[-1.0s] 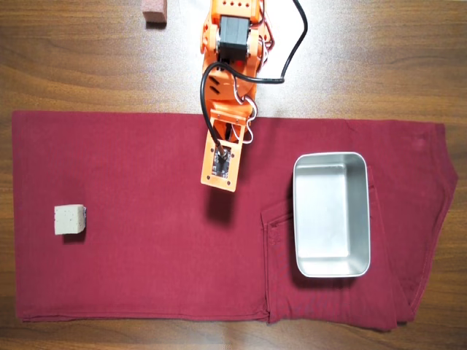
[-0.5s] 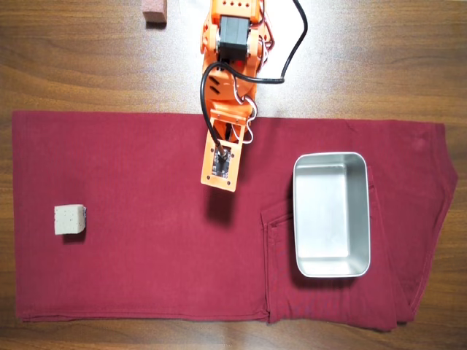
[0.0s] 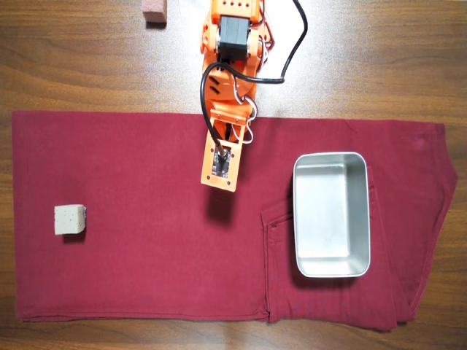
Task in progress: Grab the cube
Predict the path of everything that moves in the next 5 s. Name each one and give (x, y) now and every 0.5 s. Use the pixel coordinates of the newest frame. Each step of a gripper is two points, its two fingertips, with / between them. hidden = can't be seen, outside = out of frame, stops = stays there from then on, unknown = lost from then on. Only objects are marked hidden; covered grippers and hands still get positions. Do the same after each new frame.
gray foam cube: (70, 219) (70, 219) (70, 219) (70, 219) (70, 219) hidden hidden hidden hidden hidden (336, 202)
orange robot gripper: (223, 155)/(229, 155) (203, 187)/(211, 189) (73, 191)/(109, 236) (55, 199)/(81, 251) (65, 206)/(82, 256) (66, 206)/(78, 228) (149, 219)/(168, 235) (339, 213)/(369, 211) (313, 211)/(348, 214) (262, 182)/(281, 184) (221, 159)/(228, 160)

